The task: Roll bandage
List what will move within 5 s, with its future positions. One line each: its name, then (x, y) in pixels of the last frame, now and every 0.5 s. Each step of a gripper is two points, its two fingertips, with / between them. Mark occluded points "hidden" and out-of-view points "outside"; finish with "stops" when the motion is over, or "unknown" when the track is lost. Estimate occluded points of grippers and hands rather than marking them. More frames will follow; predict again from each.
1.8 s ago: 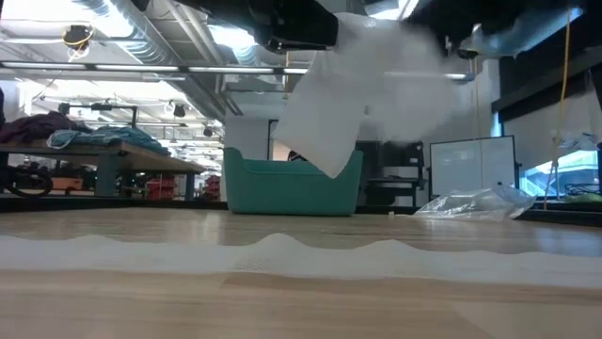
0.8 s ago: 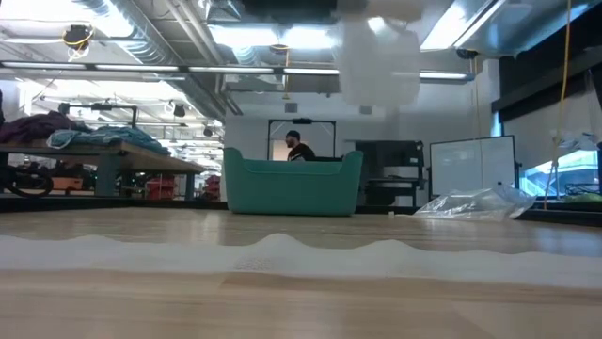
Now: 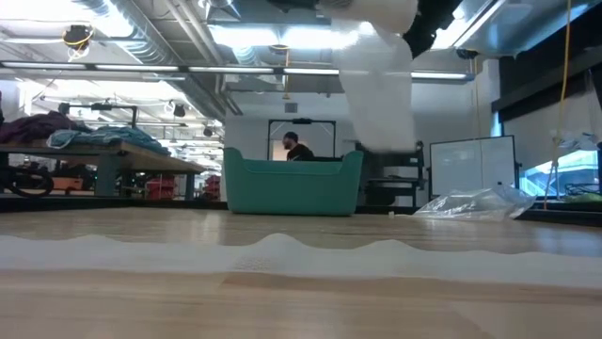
white gauze bandage: (375, 61) (367, 102) (322, 103) (277, 103) (280, 105) (294, 108) (328, 103) (325, 107) (297, 102) (288, 102) (295, 101)
robot's left gripper: (348, 16)/(347, 13) (345, 19)/(344, 17) outside outside outside outside outside outside outside outside outside
robot's right gripper: (392, 58)/(389, 70) (426, 57)/(417, 74) (395, 6)/(384, 29) outside outside outside (327, 25)/(327, 25) outside (327, 1)/(323, 17) (312, 0)/(307, 18) outside

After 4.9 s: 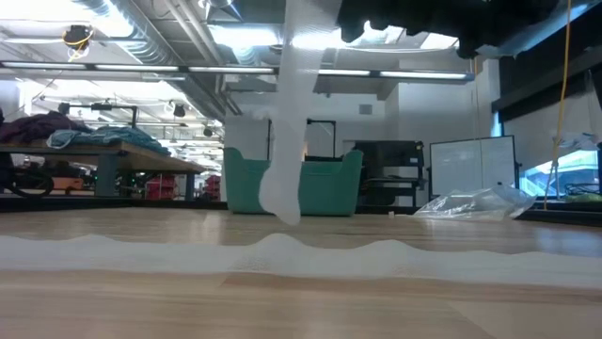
white gauze bandage: (294, 102) (299, 99) (312, 92) (366, 53) hidden (329, 26) (328, 68) (327, 107) (321, 124) (307, 133) (302, 132)
robot's left gripper: outside outside outside outside outside (309, 10)/(309, 9) (309, 77)/(310, 74) (303, 116)/(305, 115) (298, 121)/(299, 120) (298, 121)/(299, 121) (302, 116)/(304, 115)
robot's right gripper: outside (300, 8)/(300, 9) outside outside outside outside (277, 68)/(284, 83) (290, 72)/(294, 88) (297, 75)/(295, 90) (337, 62)/(327, 80) (391, 103)/(373, 120)

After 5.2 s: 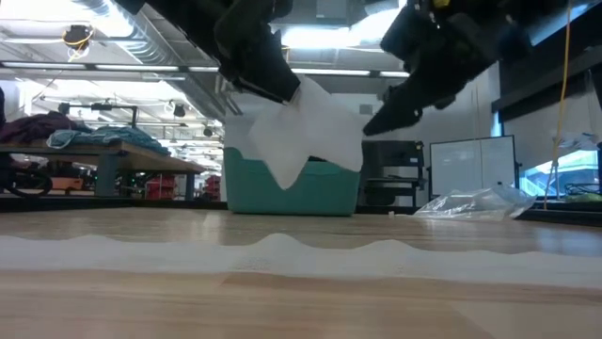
white gauze bandage: (305, 130) (307, 127) (310, 121) (314, 99) (324, 53) (339, 33) (363, 28) (353, 43) (279, 118) (289, 98) (312, 76)
robot's left gripper: (304, 114)/(305, 113) (307, 110)/(309, 108) (310, 106)/(312, 105) (310, 102)/(310, 102) (308, 84)/(306, 85) outside outside outside outside outside outside
robot's right gripper: (377, 116)/(363, 134) (360, 108)/(355, 121) (347, 122)/(342, 133) (360, 45)/(359, 46) (341, 14)/(341, 15) (342, 59)/(346, 66) (374, 39)/(373, 52) (377, 36)/(373, 53) (400, 41)/(391, 63) outside outside/(349, 6)

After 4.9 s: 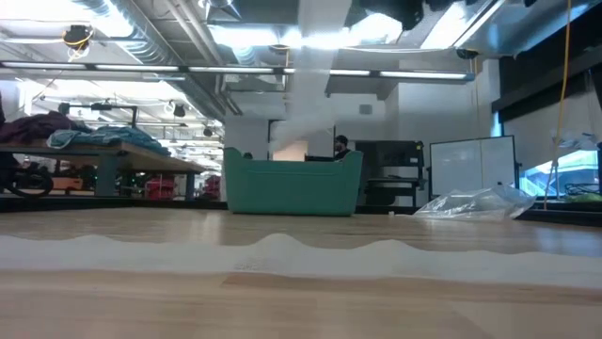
white gauze bandage: (309, 75) (320, 77) (299, 58) (304, 52) (305, 24) (310, 29) (318, 34) (334, 41) (278, 42) (277, 32) (273, 35)
robot's right gripper: outside/(355, 4) outside/(336, 16) (359, 14)/(345, 38) (329, 52)/(318, 72) (333, 72)/(321, 89) (343, 21)/(323, 40) (326, 36)/(321, 41) (341, 89)/(341, 89) (362, 60)/(353, 72) (332, 42)/(323, 55) (317, 45)/(311, 52)

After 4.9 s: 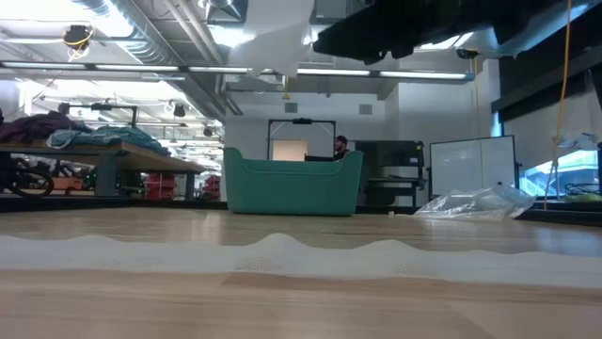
white gauze bandage: (273, 36) (275, 33) (278, 31) (280, 28) (269, 35) (196, 75) (219, 98) (252, 108) (258, 108) (256, 109) (292, 104)
robot's right gripper: (316, 43)/(311, 51) (309, 35)/(304, 43) (297, 33)/(295, 36) (303, 57)/(302, 58) (305, 75)/(305, 76) (338, 51)/(335, 59) outside outside outside outside outside

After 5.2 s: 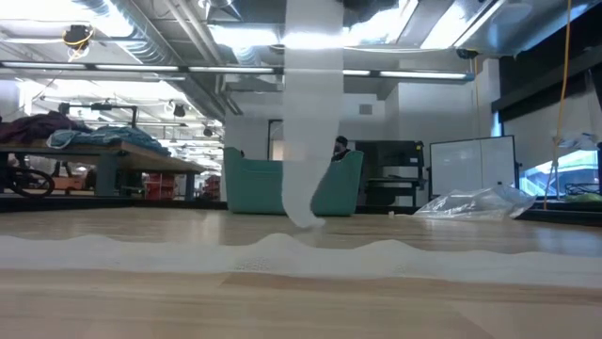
white gauze bandage: (310, 102) (271, 108) (242, 111) (250, 110) (302, 103) (340, 98) hidden (327, 5) (316, 28) (301, 67) (296, 78)
robot's left gripper: outside outside outside outside outside outside outside outside (301, 1)/(302, 1) (282, 78)/(284, 78) (281, 81)/(283, 81)
robot's right gripper: outside outside outside outside outside outside outside outside outside/(277, 2) (260, 51)/(272, 70) (272, 41)/(286, 63)

